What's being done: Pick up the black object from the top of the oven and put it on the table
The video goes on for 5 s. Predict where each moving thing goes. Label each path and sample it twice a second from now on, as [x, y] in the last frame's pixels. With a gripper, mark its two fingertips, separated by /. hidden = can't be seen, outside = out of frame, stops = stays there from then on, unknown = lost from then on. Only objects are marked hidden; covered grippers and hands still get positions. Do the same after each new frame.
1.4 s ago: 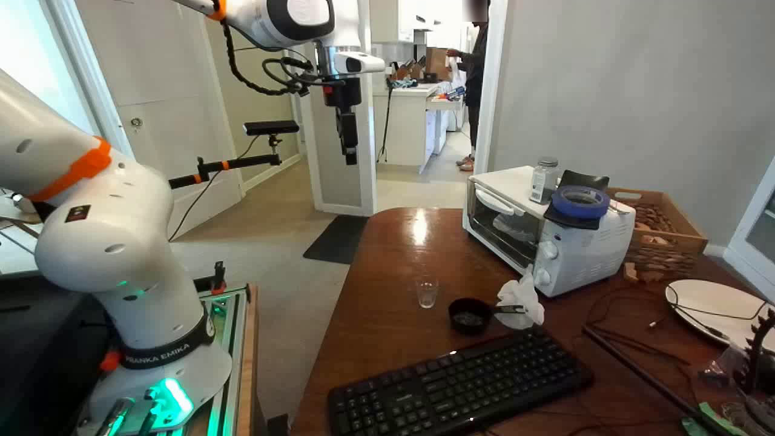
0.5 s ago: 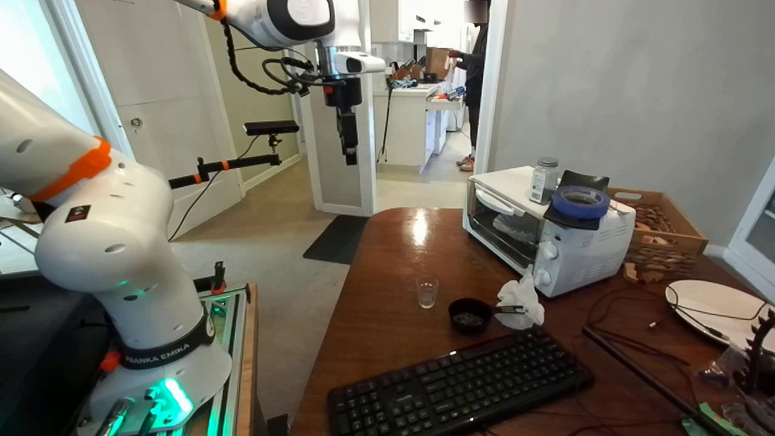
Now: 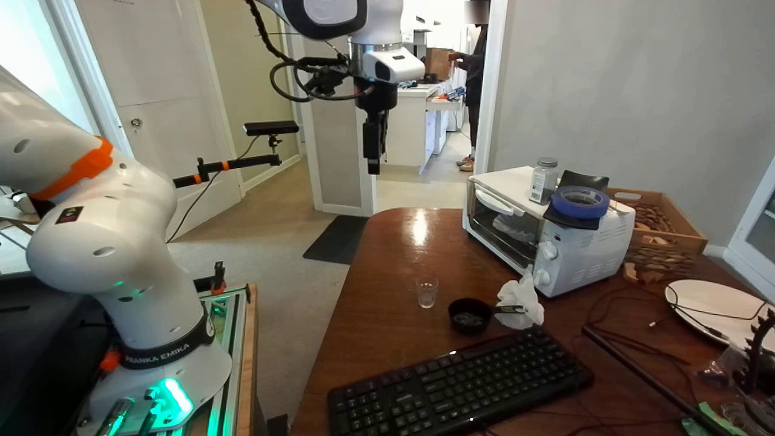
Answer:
gripper: [375, 174]/[380, 154] [413, 198]/[431, 166] [463, 233]/[487, 193] [463, 230]/[487, 190] [465, 232]/[488, 191] [568, 254]/[574, 199] [654, 207]/[630, 160] [602, 188]/[594, 144] [576, 205]/[583, 160] [574, 221]/[583, 175] [555, 276]/[557, 230]

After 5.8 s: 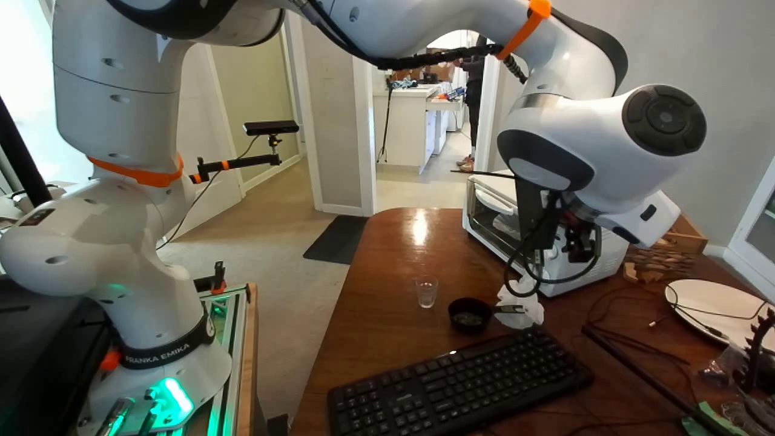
blue tape roll: hidden hidden hidden hidden hidden [569, 197] [563, 199] [552, 191] [569, 191] hidden hidden
gripper: [566, 251]/[559, 207] [558, 251]/[550, 208] [555, 246]/[550, 219] [571, 239]/[565, 213] [572, 233]/[568, 216] [573, 232]/[571, 222] [575, 229]/[574, 225] [560, 224]/[560, 220] [573, 221]/[574, 218] [562, 249]/[564, 246] [553, 295]/[556, 292]

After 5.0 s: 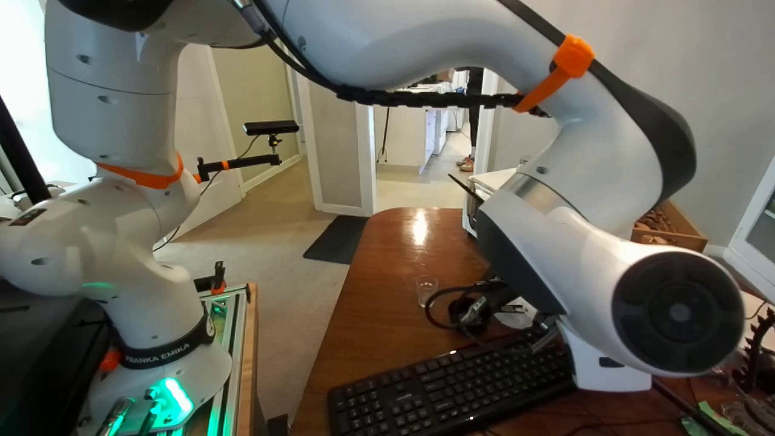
curved black strip: hidden [586, 319] [555, 313] [549, 290] [550, 275] [534, 273] [515, 266] [501, 257] [487, 247] [469, 249] [448, 258]
blue tape roll: hidden [564, 308] [530, 302] [523, 280] [524, 266] [510, 265] [494, 259] [482, 250] [470, 241] [453, 248] [433, 266]
gripper: [553, 295]/[556, 292] [529, 317]/[532, 314] [486, 315]/[488, 312] [468, 295]/[470, 291] [473, 281]/[475, 278] [461, 283]/[463, 279] [452, 276]/[454, 272] [451, 276]/[453, 273] [435, 258]/[437, 256] [415, 246]/[417, 243] [402, 252]/[403, 250]

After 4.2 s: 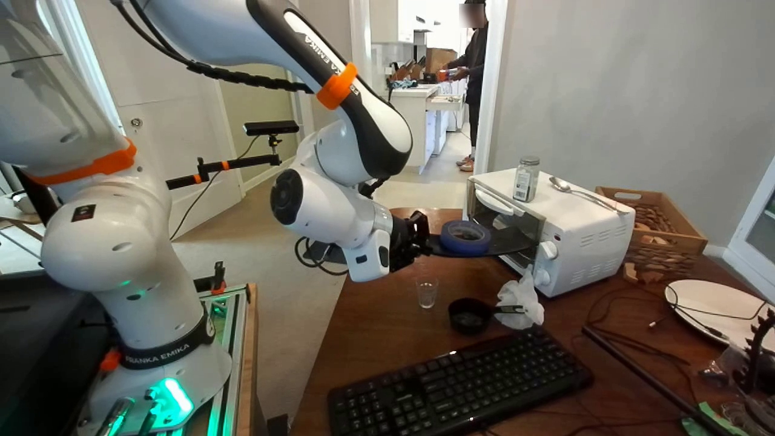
curved black strip: [481, 243] [460, 252] [440, 262] [421, 270] [410, 274] [398, 266] [416, 257] hidden hidden hidden hidden
blue tape roll: [465, 237] [445, 255] [425, 273] [406, 290] [405, 300] [398, 291] [413, 282] [424, 274] hidden hidden hidden
gripper: [426, 251]/[427, 248] [409, 244]/[411, 242] [399, 265]/[400, 262] [397, 291]/[398, 287] [393, 303]/[392, 300] [385, 292]/[385, 289] [399, 284]/[398, 281] [417, 278]/[416, 275] [425, 278]/[424, 275] [429, 275]/[428, 272] [439, 274]/[437, 271]

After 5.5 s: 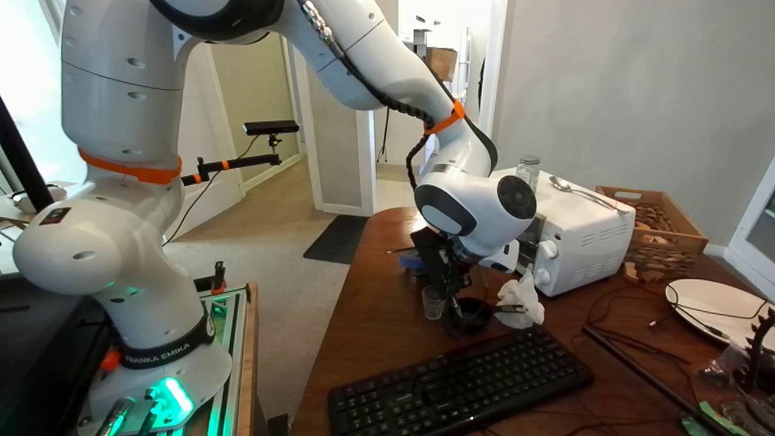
blue tape roll: [424, 260] [428, 254] [430, 248] [429, 245] [427, 241] [428, 241] [431, 242] [436, 246] [437, 249] stops
gripper: [439, 274]/[438, 272] [450, 270]/[448, 267] [462, 274]/[461, 271] [473, 266]/[471, 264] [464, 257]/[462, 255] [457, 261]/[455, 258] [458, 259]/[457, 257] [462, 265]/[461, 262] [458, 270]/[457, 266] [458, 298]/[450, 273] [464, 303]/[454, 269]

